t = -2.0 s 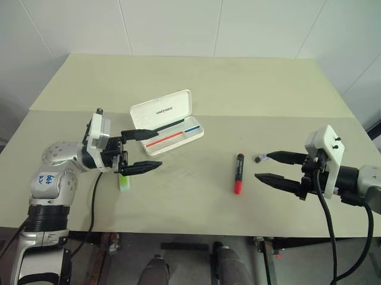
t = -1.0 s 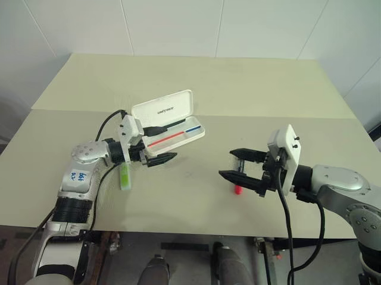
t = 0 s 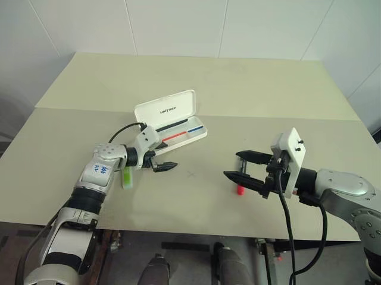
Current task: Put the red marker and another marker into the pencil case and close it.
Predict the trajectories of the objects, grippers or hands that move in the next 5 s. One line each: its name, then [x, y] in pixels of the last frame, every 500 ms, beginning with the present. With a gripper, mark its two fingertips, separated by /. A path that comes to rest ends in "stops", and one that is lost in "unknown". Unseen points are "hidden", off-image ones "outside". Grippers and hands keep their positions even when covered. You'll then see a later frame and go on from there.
white pencil case: [171, 123] [171, 123] [171, 124] [175, 113] [189, 121] [190, 137] [191, 149] [193, 158] [196, 162] stops
left gripper: [168, 145]/[178, 164] [168, 146]/[177, 163] [169, 147]/[172, 151] [175, 139]/[178, 143] [178, 151]/[181, 157] [177, 164]/[179, 170] [176, 174]/[178, 179] [177, 180]/[178, 185] [177, 183]/[178, 188] [182, 179]/[180, 194] [187, 174]/[182, 200]
right gripper: [235, 154]/[223, 172] [239, 151]/[226, 170] [240, 151]/[227, 170] [242, 149]/[229, 167] [243, 151]/[230, 169] [245, 162]/[234, 182] [246, 171]/[237, 195] [248, 176]/[240, 202] [251, 177]/[241, 201] stops

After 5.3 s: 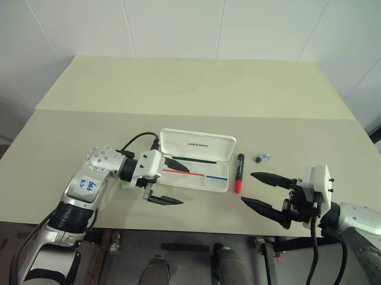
black marker with red cap: [240, 173] [240, 173] [240, 173] [240, 173] [243, 174] [247, 176] [252, 173] [254, 165] [253, 156] [234, 164] [200, 169]
left gripper: [190, 172]/[183, 203] [192, 167]/[189, 199] [192, 165]/[191, 196] [191, 165]/[192, 197] [193, 167]/[195, 199] [197, 163]/[199, 196] [197, 161]/[200, 194] [194, 156]/[197, 189] [189, 150]/[192, 182] [177, 148]/[179, 179] [170, 152]/[171, 183]
right gripper: [250, 174]/[240, 198] [252, 168]/[239, 186] [254, 161]/[236, 172] [254, 159]/[233, 166] [252, 166]/[233, 172] [252, 170]/[239, 174] [256, 169]/[247, 172] [258, 162]/[250, 167] [256, 154]/[248, 161] [236, 161]/[231, 169] [203, 163]/[200, 172]

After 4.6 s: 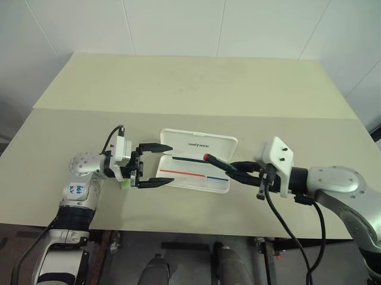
black marker with red cap: [227, 167] [193, 169] [190, 164] [191, 166] stops
left gripper: [173, 148]/[175, 179] [170, 153]/[170, 183] [169, 151]/[170, 183] [172, 150]/[173, 182] [175, 150]/[176, 182] [183, 146]/[186, 179] [174, 133]/[184, 167] [136, 136]/[156, 160] [110, 151]/[135, 162] [105, 160]/[132, 166] [108, 165]/[135, 169]
right gripper: [229, 164]/[225, 172] [196, 163]/[193, 172] [191, 159]/[189, 168] [191, 163]/[189, 176] [192, 167]/[190, 184] [202, 165]/[200, 183] [216, 158]/[210, 183] [225, 151]/[217, 179] [228, 150]/[220, 176] [228, 152]/[221, 178] [229, 155]/[223, 181]

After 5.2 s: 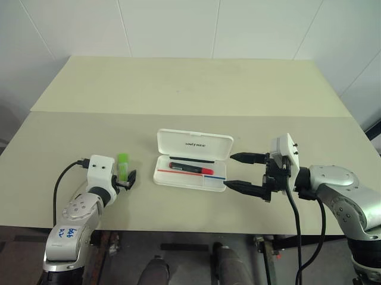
white pencil case: [193, 160] [188, 158] [184, 155] [189, 155] stops
black marker with red cap: [191, 169] [187, 167] [183, 164] stops
green highlighter: [122, 172] [123, 167] [111, 147] [127, 106] [151, 136] [176, 165] [174, 169] [172, 169] [174, 172] stops
left gripper: [109, 166]/[136, 170] [117, 165]/[130, 167] [105, 145]/[118, 146] [123, 103]/[136, 109] [151, 131]/[157, 140] [179, 159]/[178, 172] [177, 162]/[177, 175] [176, 162]/[176, 175] [178, 157]/[176, 183] [194, 151]/[191, 183] [202, 144]/[204, 176]
right gripper: [230, 157]/[223, 182] [231, 157]/[224, 183] [232, 156]/[225, 182] [233, 156]/[225, 182] [235, 157]/[225, 182] [236, 158]/[225, 182] [234, 160]/[223, 185] [235, 161]/[224, 186] [235, 161]/[224, 186] [239, 159]/[227, 184] [248, 158]/[236, 180]

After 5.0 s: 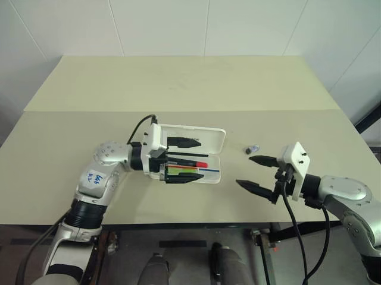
small clear and black sharpener: [253, 150] [253, 150] [253, 149] [251, 148] [249, 148] [248, 147] [252, 148] [245, 138] [226, 147] [213, 158] [209, 167]
left gripper: [202, 144]/[204, 176] [217, 142]/[229, 169] [214, 137]/[227, 163] [213, 134]/[226, 160] [213, 133]/[226, 159] [212, 134]/[225, 159] [212, 134]/[226, 159] [208, 135]/[220, 162] [206, 134]/[217, 159] [204, 132]/[215, 158] [202, 135]/[211, 162]
right gripper: [248, 158]/[236, 180] [260, 143]/[247, 165] [255, 135]/[238, 148] [264, 136]/[243, 144] [260, 142]/[239, 149] [257, 142]/[236, 149] [256, 146]/[245, 150] [250, 135]/[236, 140] [230, 144]/[216, 150] [218, 154]/[205, 160] [213, 164]/[200, 169]

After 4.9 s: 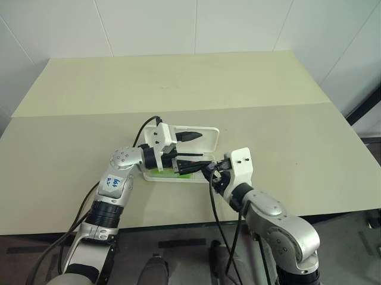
small clear and black sharpener: [210, 167] [204, 169] [203, 172] stops
left gripper: [203, 135]/[212, 162] [200, 135]/[209, 162] [200, 134]/[209, 161] [200, 133]/[210, 160] [200, 131]/[210, 158] [200, 127]/[209, 155] [199, 123]/[209, 152] [186, 117]/[194, 143] [160, 111]/[165, 127] [134, 105]/[137, 111] [139, 116]/[141, 118]
right gripper: [214, 164]/[201, 169] [208, 166]/[195, 170] [207, 168]/[195, 172] [207, 167]/[192, 172] [212, 163]/[188, 172] [216, 160]/[193, 171] [220, 157]/[199, 169] [223, 155]/[203, 169] [221, 156]/[204, 172] [220, 156]/[205, 175] [221, 156]/[207, 177]

